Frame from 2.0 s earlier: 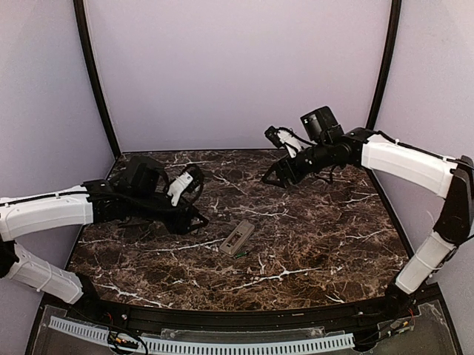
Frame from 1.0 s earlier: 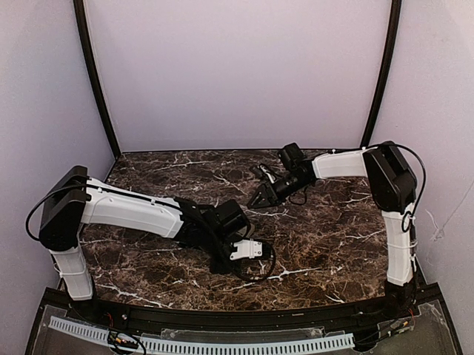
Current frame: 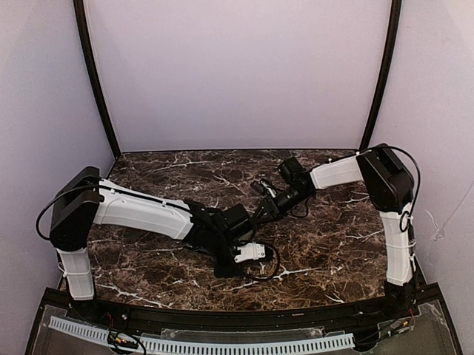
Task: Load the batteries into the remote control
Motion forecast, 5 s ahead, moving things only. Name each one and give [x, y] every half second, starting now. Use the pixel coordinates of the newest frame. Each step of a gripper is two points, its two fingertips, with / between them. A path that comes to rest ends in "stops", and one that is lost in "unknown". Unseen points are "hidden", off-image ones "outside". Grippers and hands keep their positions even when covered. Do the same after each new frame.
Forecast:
robot's left gripper: [239, 271]/[240, 274] [222, 225]/[223, 226] [221, 230]/[223, 231] [220, 234]/[221, 235] [219, 245]/[221, 246] [224, 244]/[225, 245] [225, 245]/[226, 246] [223, 242]/[225, 246] [223, 238]/[228, 245] [209, 231]/[218, 240] [210, 231]/[219, 240]
robot's right gripper: [252, 222]/[256, 222] [253, 222]/[259, 223] [243, 208]/[248, 209] [245, 227]/[250, 228] [248, 235]/[253, 235] [249, 235]/[254, 236] [251, 233]/[256, 234] [252, 233]/[256, 234] [252, 233]/[257, 235] [251, 232]/[256, 233] [251, 236]/[256, 237]

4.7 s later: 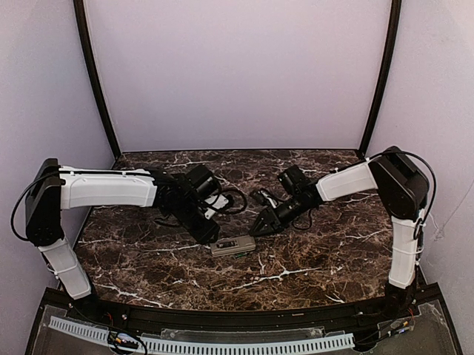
robot's left gripper: [207, 232]/[216, 241] [211, 234]/[220, 243] [211, 239]/[219, 247] [211, 240]/[219, 248] [212, 236]/[220, 243] [207, 241]/[215, 243] [212, 242]/[218, 242] [215, 240]/[220, 241] [216, 241]/[221, 242] [216, 244]/[220, 245] [215, 238]/[222, 240]
robot's right gripper: [250, 234]/[255, 234] [250, 237]/[255, 237] [249, 237]/[254, 238] [249, 237]/[254, 237] [249, 237]/[254, 237] [248, 240]/[253, 240] [249, 244]/[255, 244] stops

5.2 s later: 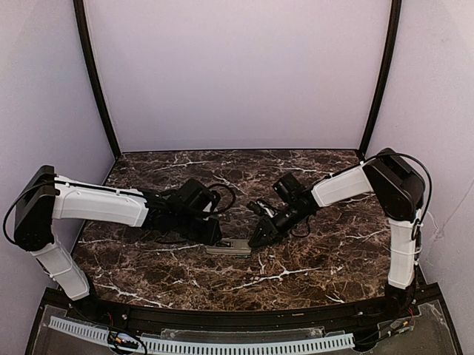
robot's left gripper: [214, 236]/[221, 237] [214, 236]/[222, 238] [214, 239]/[222, 241] [216, 239]/[222, 241] [217, 241]/[221, 242] [219, 241]/[222, 241] [218, 239]/[225, 241] [213, 214]/[227, 222] [204, 214]/[216, 228] [217, 231]/[222, 243] [221, 237]/[224, 246]
robot's right gripper: [250, 245]/[254, 245] [250, 245]/[254, 245] [250, 245]/[254, 245] [250, 245]/[254, 245] [250, 246]/[254, 246] [250, 246]/[253, 247] [250, 246]/[253, 247] [249, 242]/[253, 242] [239, 224]/[242, 225] [253, 227]/[257, 228] [255, 228]/[259, 229]

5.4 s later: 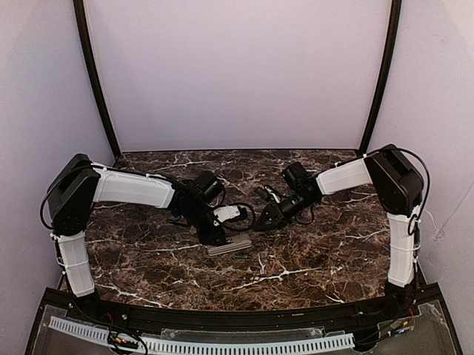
robot's left gripper: [222, 239]/[225, 245] [223, 235]/[227, 244] [225, 230]/[230, 239] [221, 233]/[223, 238] [219, 236]/[221, 240] [219, 238]/[221, 242] [221, 220]/[225, 228] [240, 231]/[243, 242] [248, 253]/[250, 263] [248, 253]/[249, 260] [247, 256]/[247, 258]
robot's right gripper: [255, 228]/[259, 229] [256, 229]/[260, 230] [257, 230]/[260, 231] [255, 230]/[259, 231] [254, 231]/[258, 232] [254, 231]/[258, 232] [257, 226]/[261, 226] [271, 198]/[278, 200] [279, 125]/[284, 138] [291, 93]/[290, 113] [293, 90]/[291, 110]

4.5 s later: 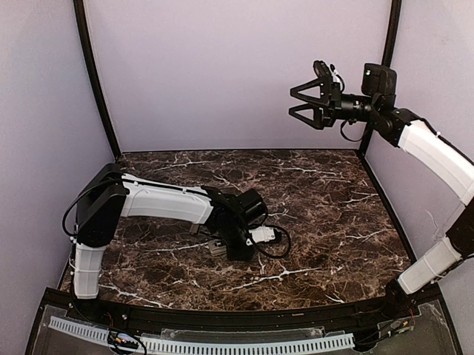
robot's left gripper: [248, 253]/[249, 260] [247, 256]/[247, 258] [249, 243]/[250, 245] [234, 223]/[235, 225] [233, 226]/[234, 228] [231, 232]/[232, 234] [232, 233]/[233, 235] [232, 237]/[233, 238] [230, 237]/[231, 239] [226, 236]/[231, 244] [220, 212]/[229, 221]
robot's right gripper: [291, 92]/[289, 112] [293, 90]/[291, 110] [296, 100]/[295, 115] [298, 150]/[308, 157] [295, 169]/[303, 177] [294, 170]/[301, 177] [293, 170]/[299, 179] [293, 169]/[298, 177] [293, 169]/[298, 177] [291, 172]/[297, 180] [274, 193]/[281, 196]

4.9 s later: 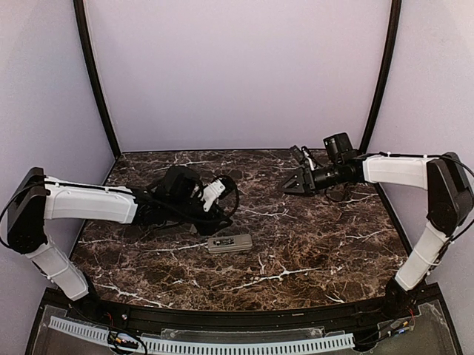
robot's left gripper: [223, 213]/[231, 223] [197, 240]/[206, 246] [198, 243]/[205, 247] [200, 245]/[206, 248] [203, 250]/[208, 254] stops
robot's right gripper: [278, 189]/[285, 192] [259, 228]/[266, 229] [250, 246]/[255, 249] [244, 239]/[249, 241] [242, 224]/[247, 223] [234, 229]/[238, 227] [231, 236]/[234, 234] [231, 237]/[232, 236] [231, 240]/[232, 239] [231, 240]/[234, 238] [230, 235]/[233, 233]

